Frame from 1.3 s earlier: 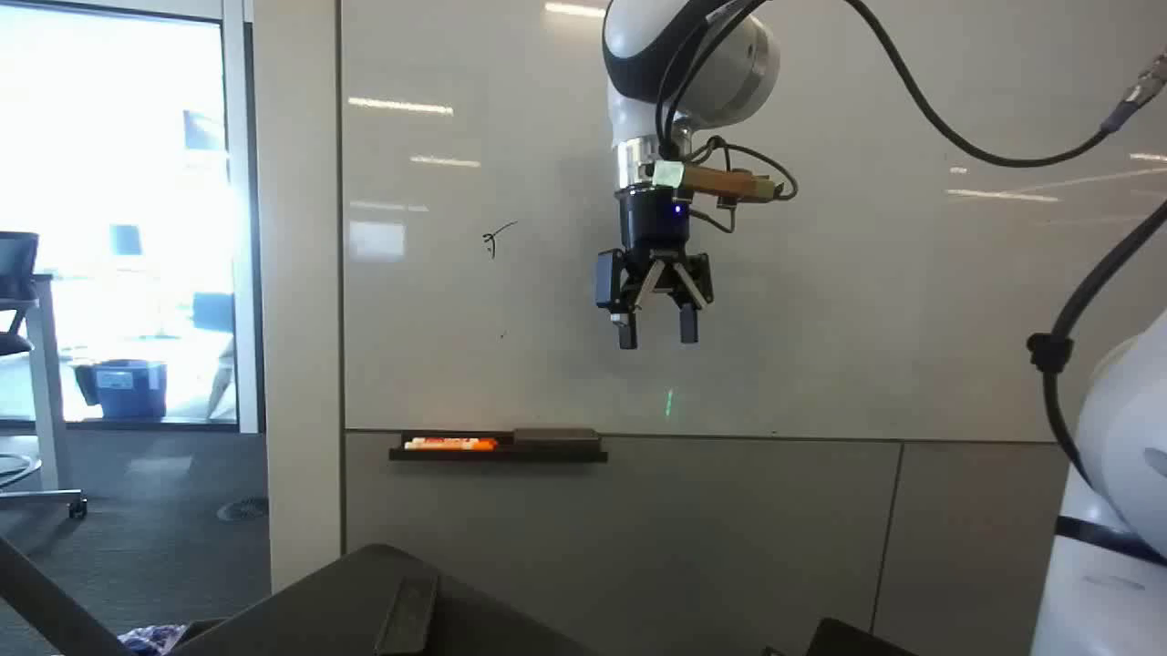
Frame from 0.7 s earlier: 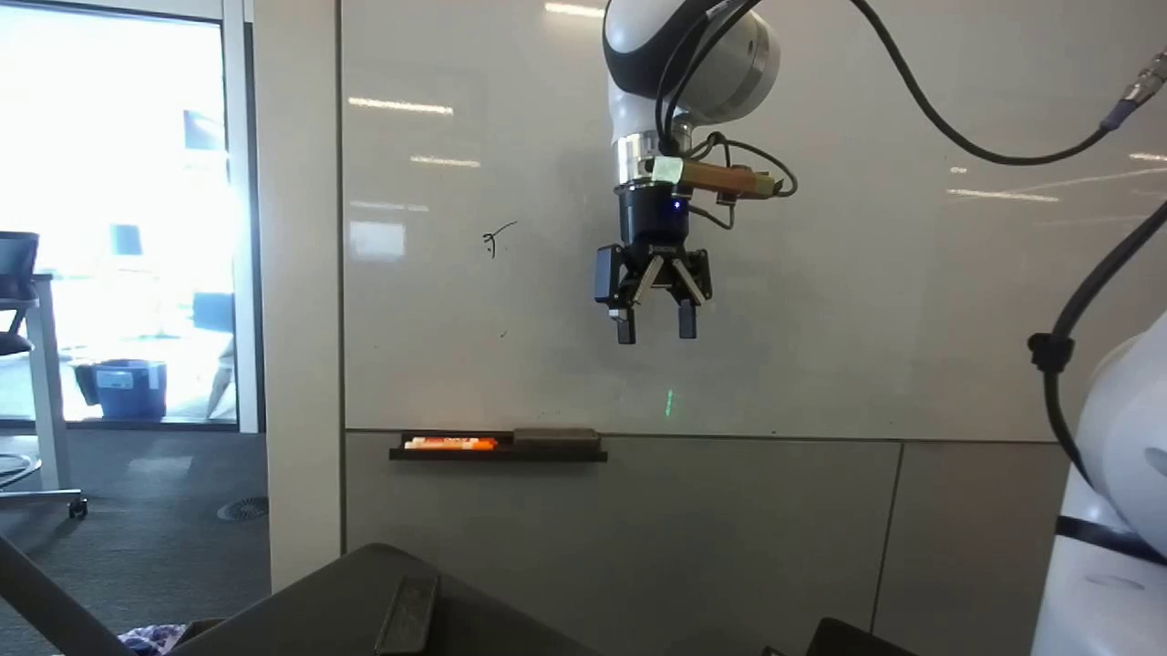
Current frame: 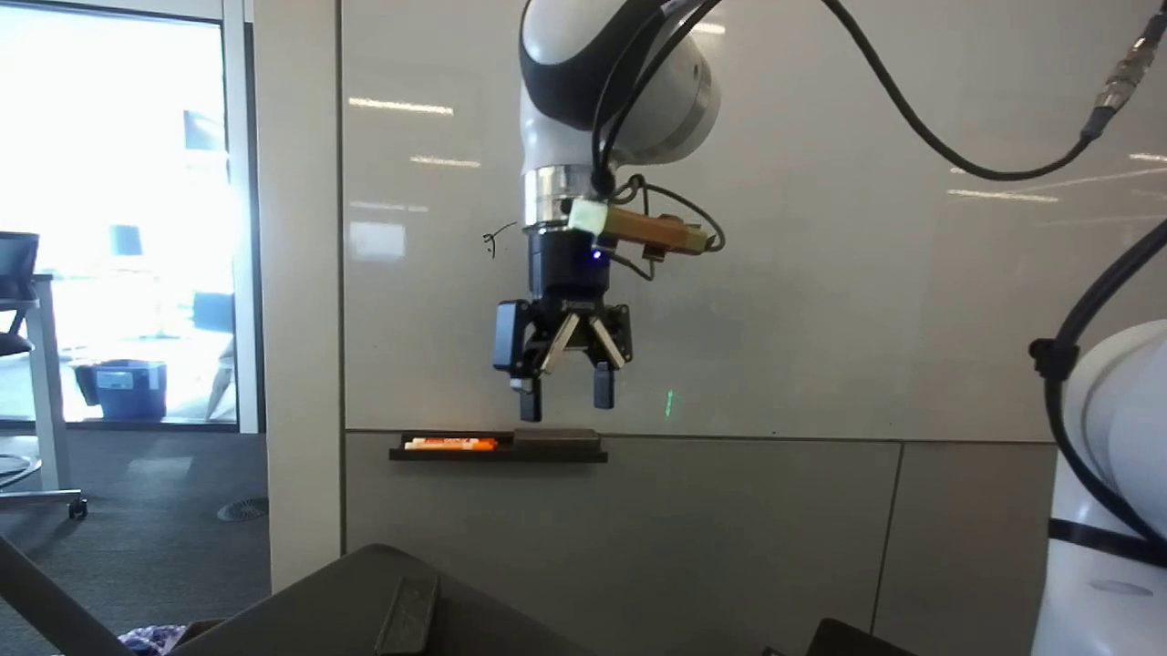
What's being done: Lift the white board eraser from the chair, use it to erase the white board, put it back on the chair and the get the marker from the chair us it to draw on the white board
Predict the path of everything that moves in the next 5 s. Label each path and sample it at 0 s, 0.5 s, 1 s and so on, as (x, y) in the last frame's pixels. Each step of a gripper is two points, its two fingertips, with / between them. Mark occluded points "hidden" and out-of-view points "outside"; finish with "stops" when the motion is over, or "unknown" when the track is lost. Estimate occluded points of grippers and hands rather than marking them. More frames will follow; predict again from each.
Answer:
dark whiteboard eraser: (408, 616) (408, 616) (408, 616) (408, 616) (408, 616) (410, 616) (412, 616) (414, 615) (439, 539) (484, 374) (486, 288)
gripper: (601, 408)/(535, 422) (515, 502)/(431, 531) (456, 581)/(362, 598) (428, 608)/(337, 623) (454, 583)/(373, 597) (464, 585)/(387, 598) (462, 605)/(385, 618) (441, 617)/(395, 625) (463, 536)/(420, 552) (506, 366)/(468, 385) (494, 242)/(458, 262)

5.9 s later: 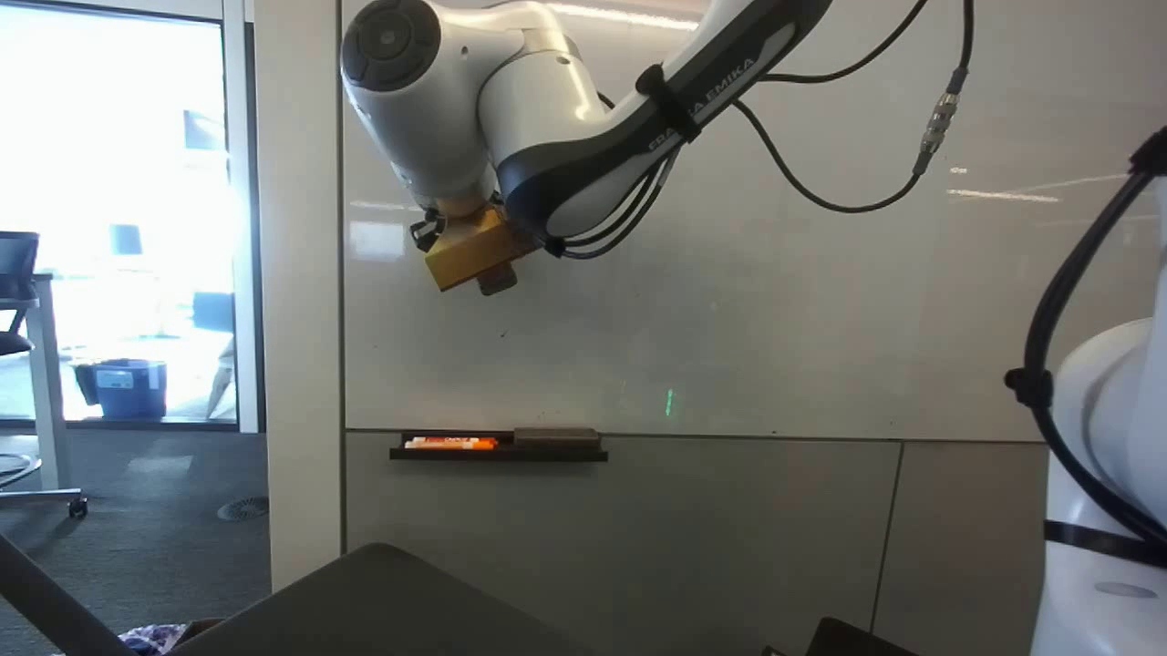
gripper: (497, 237)/(463, 252) (493, 250)/(459, 260) (517, 255)/(483, 261) (553, 249)/(520, 253) (482, 243)/(446, 249) (427, 252)/(390, 259) (438, 257)/(402, 264) (482, 270)/(449, 277) (533, 259)/(499, 264) (540, 255)/(506, 259) (496, 318)/(457, 323)

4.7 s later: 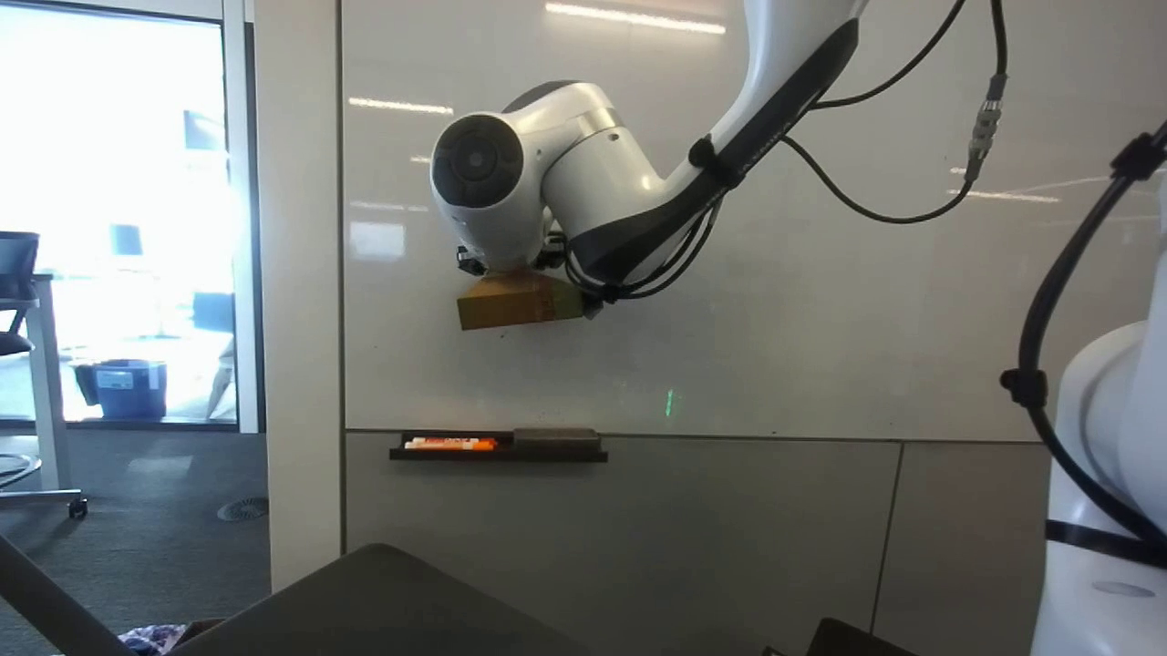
dark whiteboard eraser: hidden hidden (419, 508) (386, 604) (370, 613) (367, 618) (361, 633) (356, 647) (356, 647) (356, 647) hidden
gripper: (533, 268)/(498, 271) (478, 352)/(435, 360) (439, 486)/(385, 507) (408, 591)/(355, 629) (377, 593)/(333, 633) (372, 602)/(320, 651) (349, 609)/outside (362, 596)/outside (357, 627)/outside (368, 636)/outside outside

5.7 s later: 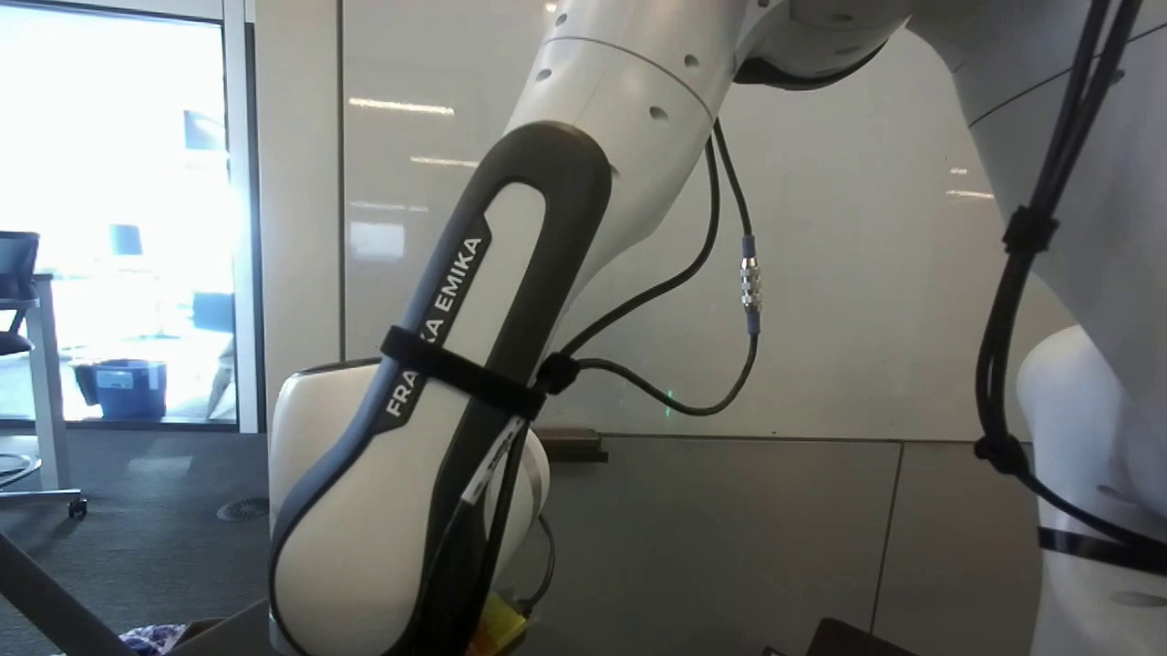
white-barrelled marker: hidden hidden hidden hidden (374, 636) (390, 504) (410, 410) (431, 343) (444, 314) (452, 304) (462, 300)
gripper: outside outside outside outside (376, 650)/outside (392, 509)/(371, 515) (415, 387)/(396, 389) (437, 346)/(420, 345) (448, 323)/(433, 322) (457, 313)/(443, 312) (467, 309)/(453, 308)

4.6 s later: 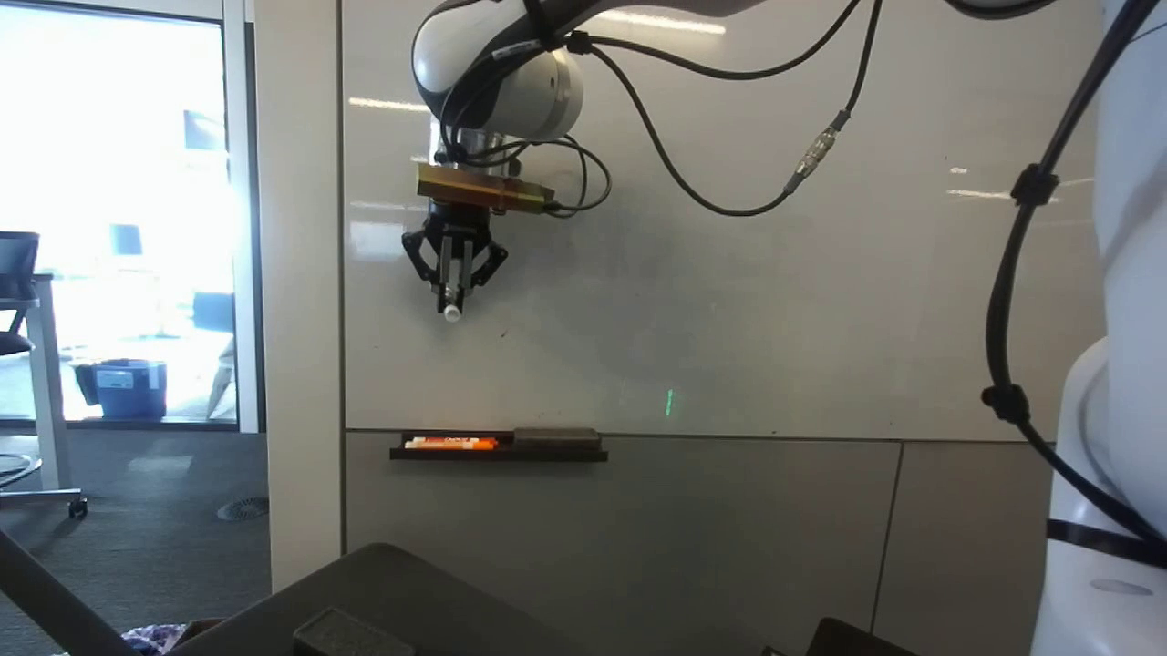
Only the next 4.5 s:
white-barrelled marker: (454, 302) (468, 303) (480, 330) (456, 327) (414, 299) (424, 295) (412, 346) (401, 437) hidden hidden
gripper: (458, 312)/(444, 311) (473, 310)/(459, 309) (496, 341)/(482, 341) (457, 358)/(443, 358) (421, 306)/(406, 305) (433, 300)/(418, 300) (408, 333)/(392, 332) (410, 439)/(392, 440) (378, 639)/(356, 649) outside

